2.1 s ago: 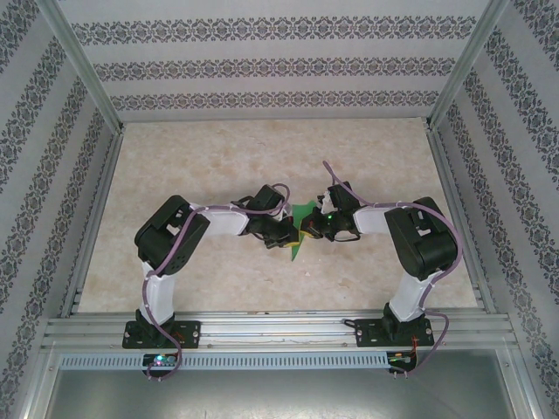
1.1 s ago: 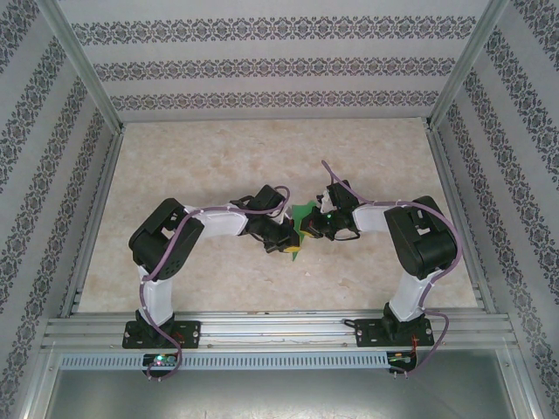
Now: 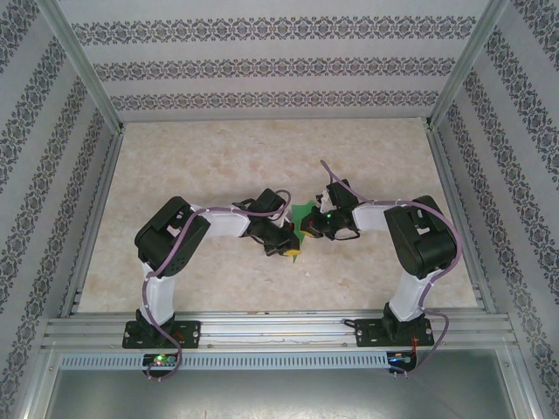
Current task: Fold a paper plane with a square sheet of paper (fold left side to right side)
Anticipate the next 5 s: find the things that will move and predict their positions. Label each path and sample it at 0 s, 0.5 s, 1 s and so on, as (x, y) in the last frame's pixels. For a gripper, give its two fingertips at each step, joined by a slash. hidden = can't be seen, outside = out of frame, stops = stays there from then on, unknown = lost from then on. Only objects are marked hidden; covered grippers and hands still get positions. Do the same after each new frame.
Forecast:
robot's left gripper: (299, 253)/(299, 253) (299, 253)/(299, 253) (298, 253)/(298, 253) (297, 256)/(297, 256) (294, 260)/(294, 260) (289, 265)/(289, 265) (301, 249)/(301, 249) (300, 254)/(300, 254) (299, 255)/(300, 255) (300, 254)/(300, 254) (308, 240)/(308, 240)

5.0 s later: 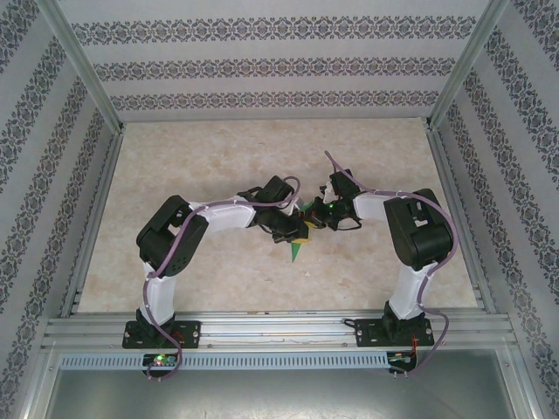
robot's left gripper: (308, 240)/(308, 240) (302, 250)/(302, 250) (297, 256)/(297, 256) (290, 265)/(290, 265) (287, 266)/(287, 266) (299, 243)/(299, 243) (295, 245)/(295, 245) (295, 247)/(295, 247) (297, 246)/(297, 246) (303, 235)/(303, 235) (306, 231)/(306, 231)
robot's right gripper: (304, 222)/(304, 222) (304, 222)/(304, 222) (305, 224)/(305, 224) (305, 225)/(305, 225) (305, 225)/(305, 225) (305, 225)/(305, 225) (309, 221)/(309, 221) (328, 203)/(328, 203) (337, 196)/(342, 200) (351, 205)/(365, 217) (356, 212)/(376, 231)

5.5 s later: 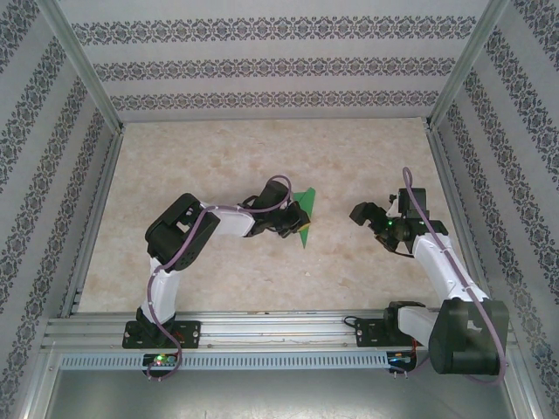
green paper plane: (304, 210) (304, 210) (304, 210) (304, 210) (304, 211) (303, 211) (298, 202) (274, 195) (266, 209) (270, 211) (270, 211)
robot's left gripper: (309, 223)/(309, 223) (309, 212)/(311, 210) (279, 197)/(283, 196) (251, 208)/(257, 206) (243, 209)/(250, 206) (243, 209)/(249, 206) (236, 205)/(242, 202) (212, 200)/(222, 195) (201, 205)/(212, 199) (210, 211)/(221, 205) (240, 208)/(248, 202)
robot's right gripper: (354, 217)/(375, 235) (351, 222)/(370, 238) (326, 218)/(348, 226) (296, 217)/(319, 218) (297, 215)/(317, 214) (306, 215)/(313, 214) (311, 205)/(311, 205) (283, 198)/(283, 198) (273, 214)/(273, 214) (277, 213)/(284, 216) (285, 209)/(296, 212)

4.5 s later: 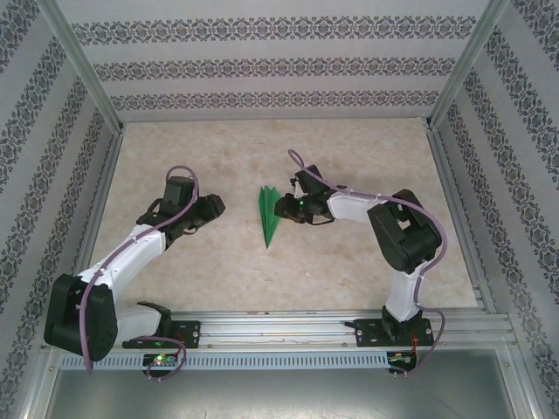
robot's left gripper: (210, 211)/(221, 206) (241, 208)/(249, 202) (258, 207)/(262, 204) (261, 205)/(261, 205) (260, 205)/(261, 205) (261, 205)/(261, 205) (261, 205)/(261, 205) (261, 205)/(261, 205) (262, 207)/(262, 207) (260, 209)/(262, 207) (245, 196)/(253, 192)
robot's right gripper: (277, 213)/(284, 216) (285, 209)/(297, 212) (285, 214)/(297, 216) (278, 217)/(290, 219) (271, 216)/(284, 219) (265, 217)/(279, 220) (263, 216)/(277, 218) (270, 219)/(276, 220) (268, 221)/(274, 222) (270, 223)/(274, 223) (273, 223)/(273, 223)

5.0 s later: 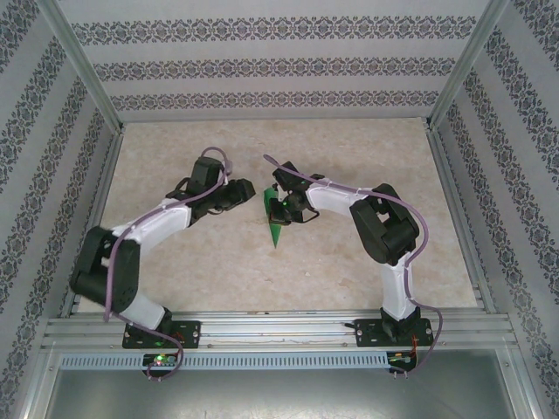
green paper plane: (274, 212) (282, 198) (289, 190) (295, 182) (300, 180) stops
robot's left gripper: (245, 196)/(254, 192) (200, 217)/(218, 213) (180, 225)/(209, 217) (181, 227)/(210, 220) (185, 231)/(213, 224) (188, 233)/(216, 225) (189, 231)/(217, 223) (189, 230)/(217, 222) (189, 228)/(217, 220) stops
robot's right gripper: (273, 223)/(273, 223) (282, 209)/(282, 209) (291, 195)/(291, 195) (296, 189)/(296, 189) (301, 185)/(301, 185) (302, 188)/(302, 188) (299, 188)/(304, 189) (295, 189)/(306, 190) stops

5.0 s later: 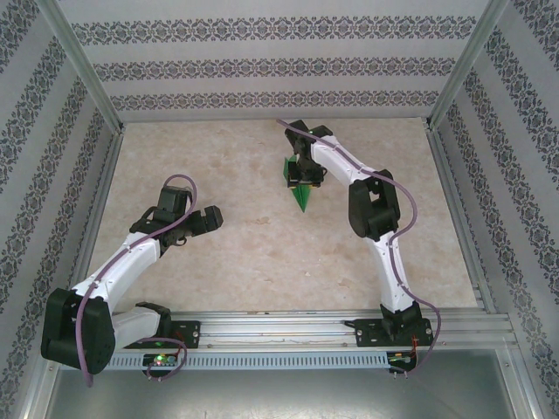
robot's left gripper: (189, 226)/(217, 218) (188, 222)/(216, 214) (178, 214)/(207, 204) (171, 210)/(200, 201) (167, 210)/(197, 200) (161, 212)/(191, 202) (153, 211)/(185, 208) (155, 205)/(187, 204) (161, 196)/(191, 196) (169, 197)/(198, 199) (169, 192)/(198, 194)
robot's right gripper: (296, 187)/(309, 187) (299, 188)/(316, 188) (331, 190)/(358, 191) (369, 195)/(401, 202) (374, 198)/(404, 204) (361, 191)/(390, 192) stops

